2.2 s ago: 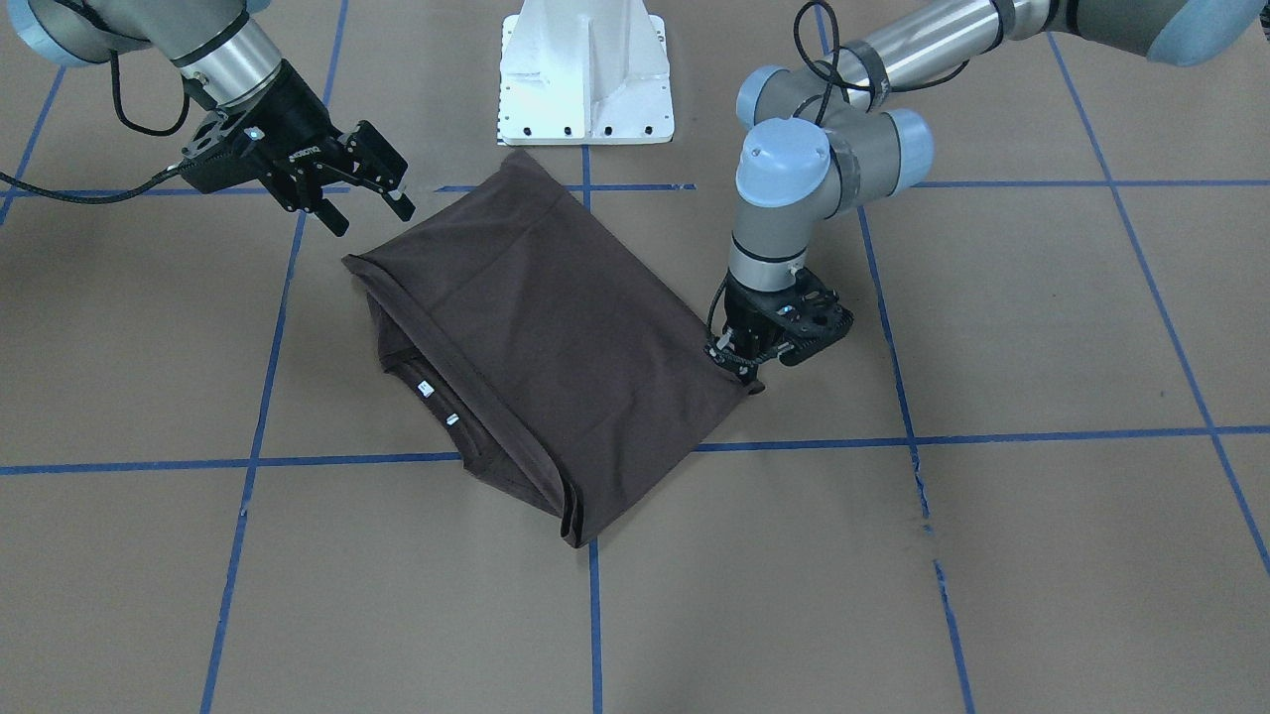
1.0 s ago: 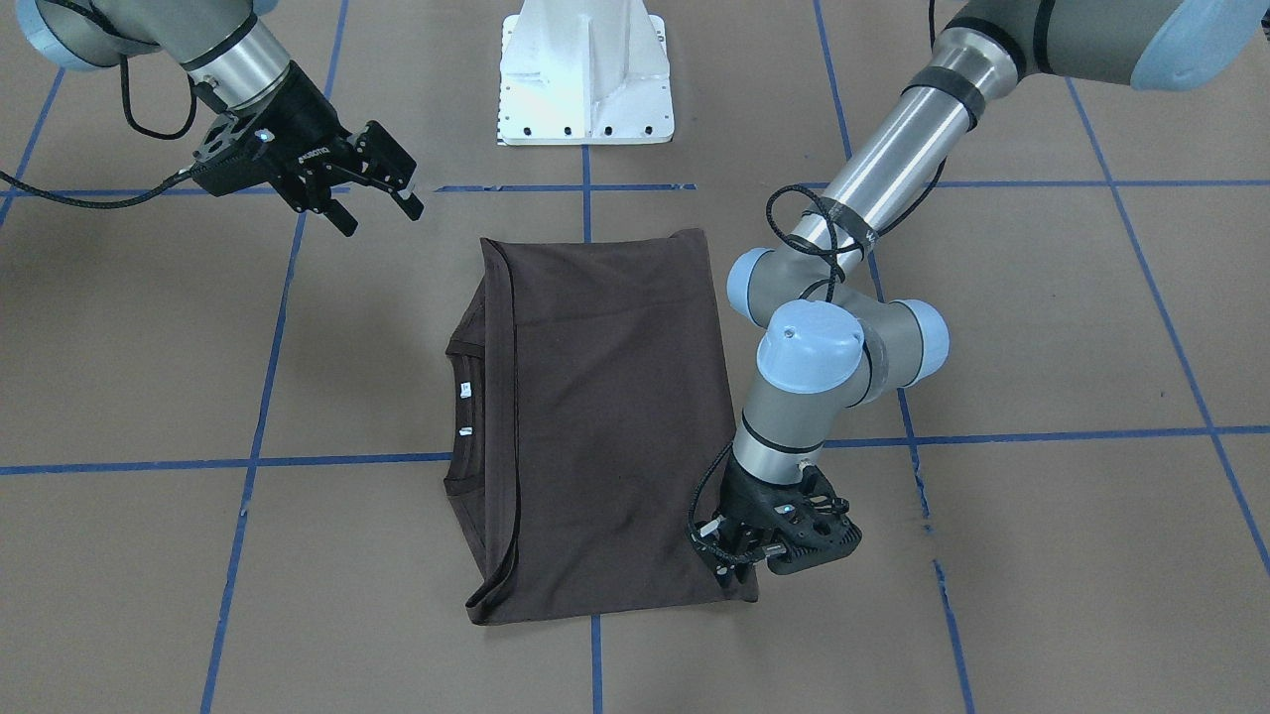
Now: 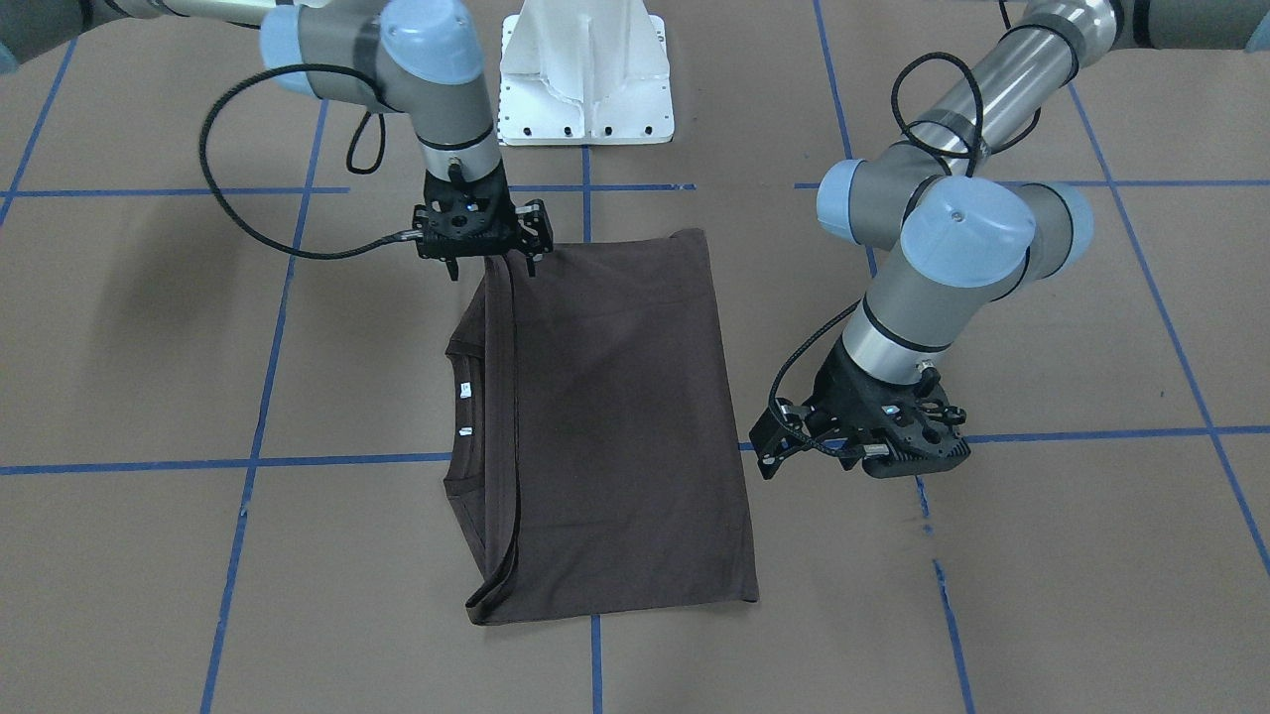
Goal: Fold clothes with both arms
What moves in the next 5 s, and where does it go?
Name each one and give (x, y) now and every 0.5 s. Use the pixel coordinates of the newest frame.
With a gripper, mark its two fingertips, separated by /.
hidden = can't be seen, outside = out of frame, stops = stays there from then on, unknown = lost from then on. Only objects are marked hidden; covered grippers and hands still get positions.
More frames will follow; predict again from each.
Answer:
robot's left gripper: (839, 465)/(765, 472) (845, 453)/(772, 459) (843, 452)/(770, 458) (837, 449)/(764, 455) (831, 446)/(758, 452) stops
robot's right gripper: (530, 273)/(460, 277) (543, 285)/(478, 286) (520, 273)/(455, 274) (507, 272)/(442, 273) (480, 279)/(414, 278) (444, 262)/(375, 262) (498, 267)/(428, 273) (518, 294)/(451, 302) (510, 284)/(444, 288) stops

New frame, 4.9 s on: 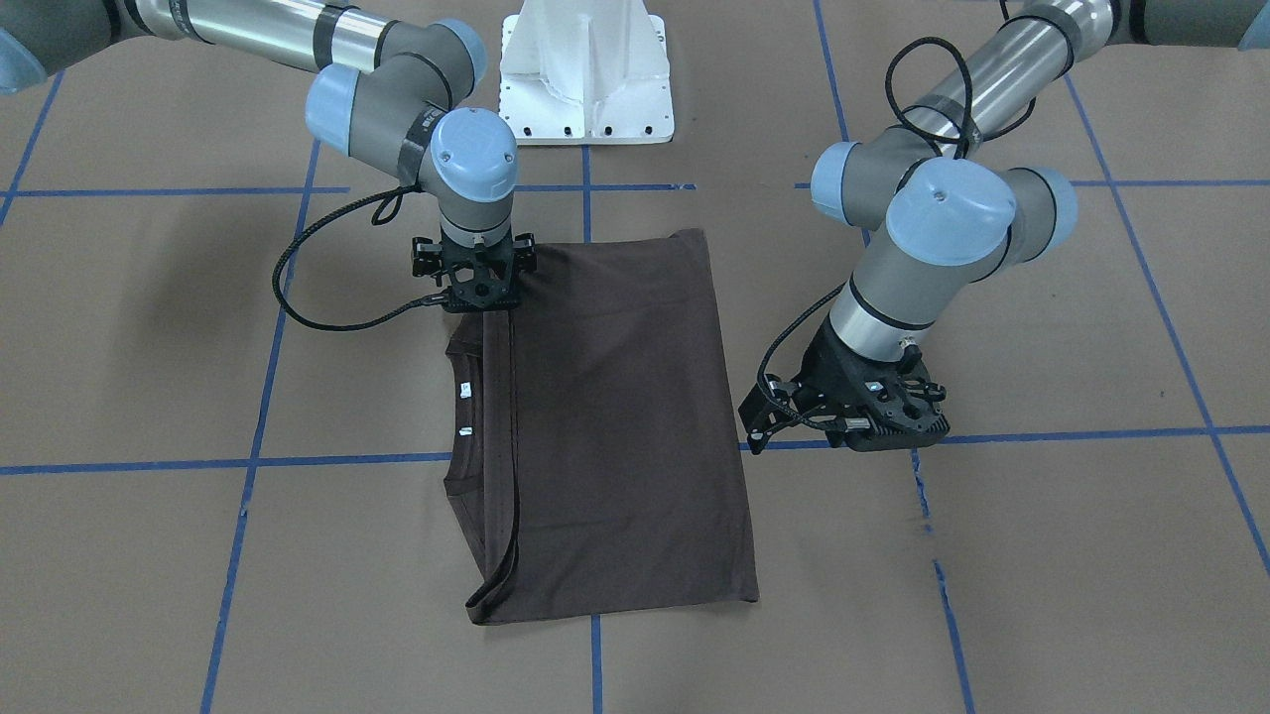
robot's left gripper: (827, 443)/(755, 448) (826, 443)/(753, 447) (823, 442)/(751, 447) (820, 441)/(748, 445) (788, 383)/(723, 391) (736, 262)/(686, 282) (707, 230)/(664, 255) (710, 230)/(673, 254) (701, 243)/(687, 251) (693, 246)/(692, 246) (691, 235)/(689, 236)
robot's right gripper: (507, 276)/(442, 280) (492, 280)/(427, 283) (456, 283)/(388, 284) (452, 277)/(382, 279) (504, 283)/(432, 293) (511, 263)/(440, 274) (504, 262)/(434, 273) stops

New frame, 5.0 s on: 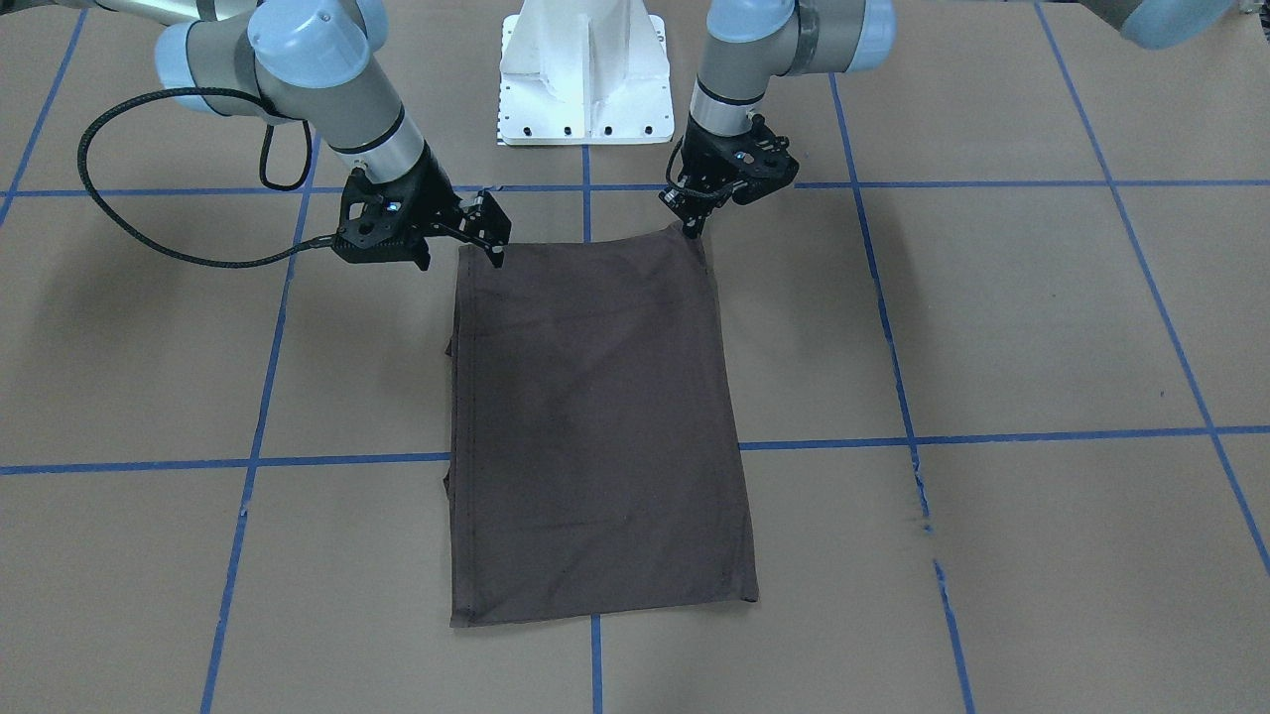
robot's right gripper: (499, 262)/(431, 266) (516, 253)/(457, 241) (514, 250)/(457, 233) (514, 260)/(457, 243) (517, 263)/(460, 245) (521, 264)/(464, 247) (517, 267)/(461, 250) (511, 269)/(454, 251) (507, 268)/(461, 254) (509, 266)/(468, 254) (502, 265)/(484, 259)

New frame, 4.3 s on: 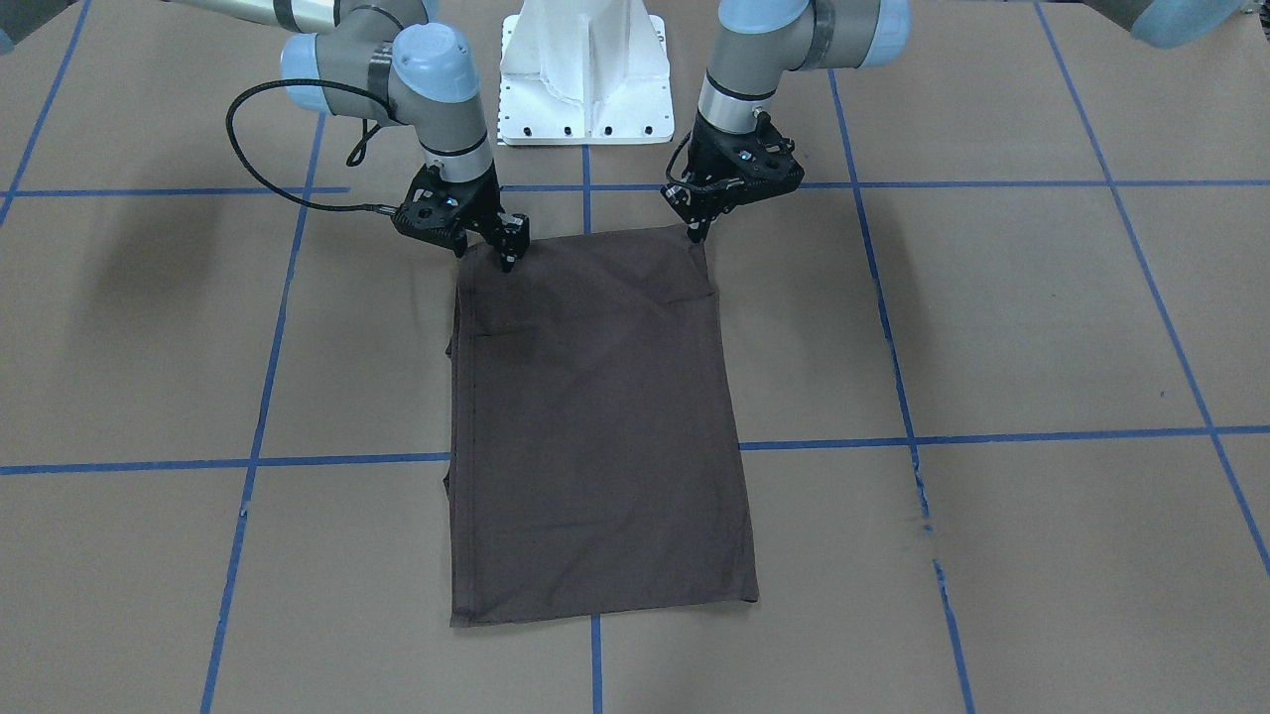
dark brown T-shirt: (597, 426) (597, 426) (597, 425) (601, 389) (608, 314) (614, 325) (619, 357) (623, 381) stops
robot's left gripper: (695, 240)/(694, 240) (696, 240)/(695, 241) (696, 240)/(694, 241) (690, 219)/(689, 220) (682, 122)/(680, 123) (695, 146)/(694, 147) (732, 283)/(731, 284) (787, 463)/(765, 472) (850, 507)/(786, 530) (887, 466)/(820, 480) (904, 437)/(832, 446)
robot's right gripper: (507, 267)/(465, 254) (504, 265)/(478, 257) (504, 265)/(500, 264) (507, 244)/(505, 244) (493, 164)/(491, 163) (509, 212)/(506, 211) (527, 347)/(524, 347) (527, 477)/(495, 467) (508, 508)/(435, 491) (556, 435)/(478, 436) (584, 320)/(517, 335)

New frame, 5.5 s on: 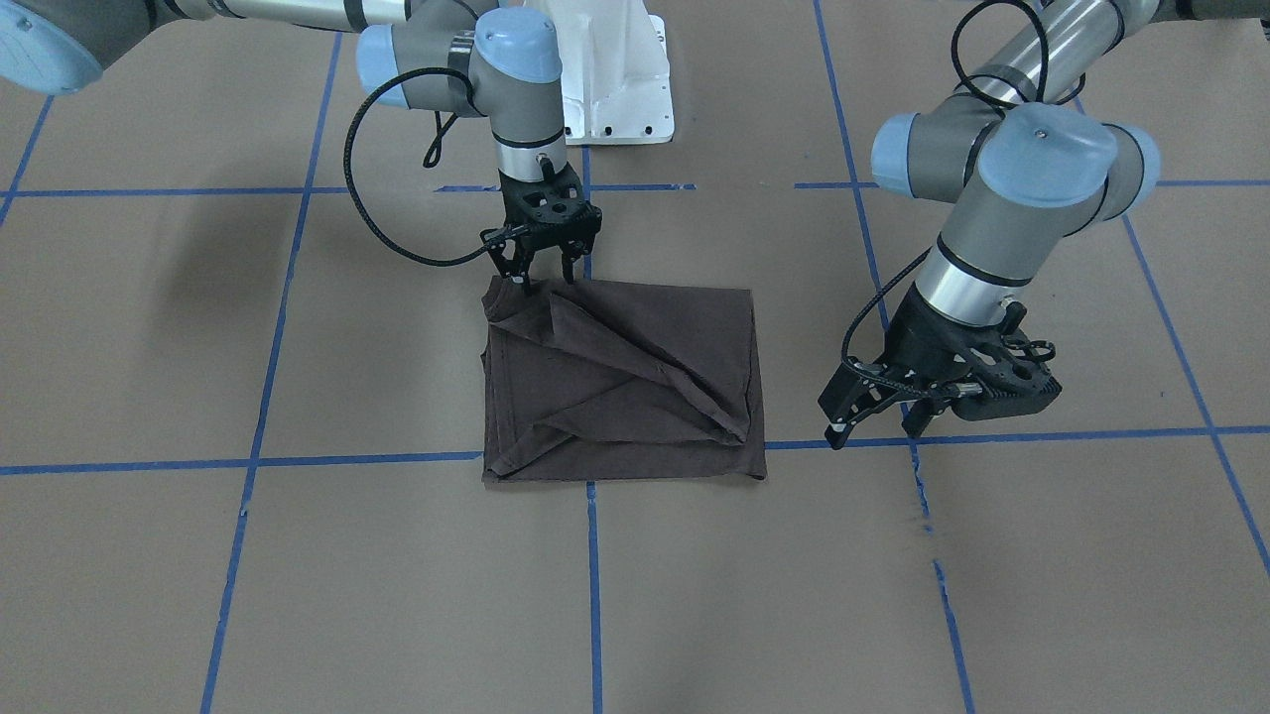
dark brown T-shirt: (623, 381) (623, 381) (623, 381) (623, 381) (623, 381) (623, 381) (620, 388) (613, 405) (611, 407) stops
robot's left gripper: (905, 435)/(833, 444) (904, 435)/(833, 444) (906, 436)/(835, 445) (906, 435)/(835, 444) (907, 435)/(836, 444) (906, 434)/(836, 444) (906, 434)/(835, 444) (905, 435)/(835, 444) (909, 436)/(838, 446) (994, 451)/(916, 456) outside/(1223, 422)
robot's right gripper: (568, 281)/(527, 293) (559, 297)/(537, 305) (565, 307)/(544, 314) (566, 304)/(544, 312) (564, 303)/(553, 307) (560, 306)/(558, 307) (533, 369)/(531, 370) (525, 464)/(523, 465) (520, 490)/(482, 501) (374, 507)/(282, 536) outside

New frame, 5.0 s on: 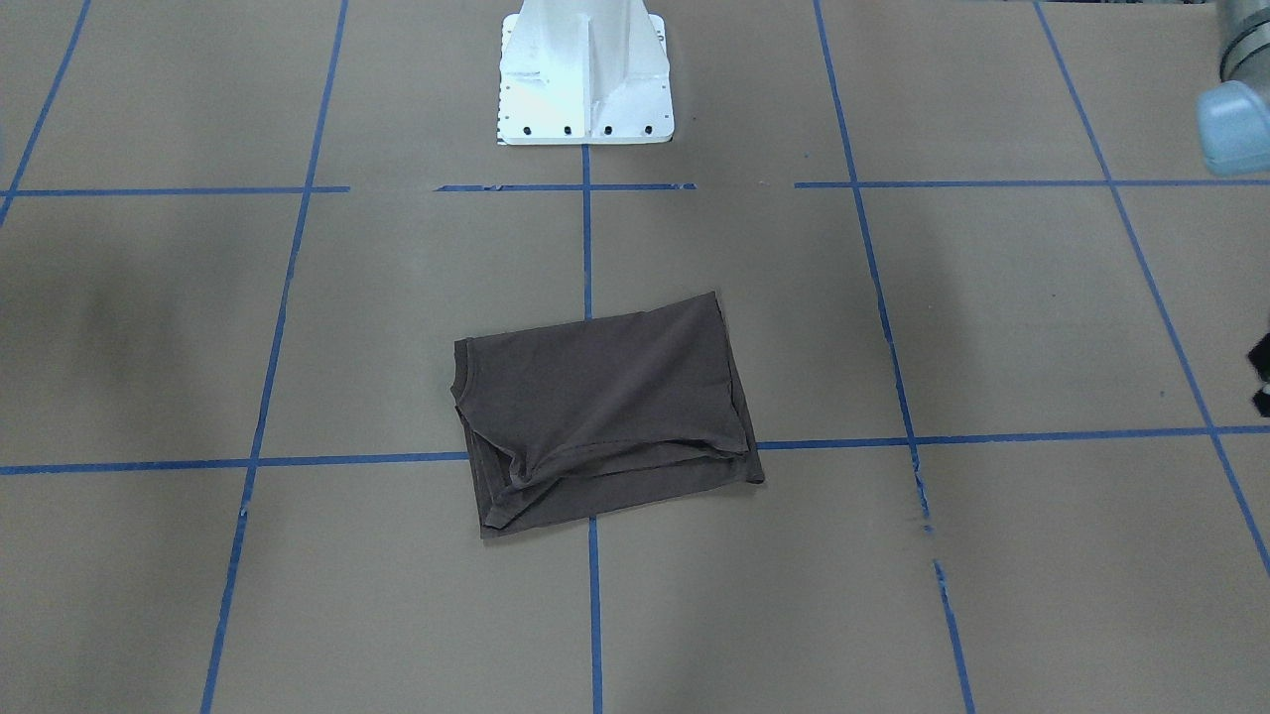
robot's left gripper: outside/(1252, 414) outside outside outside outside outside outside outside stops

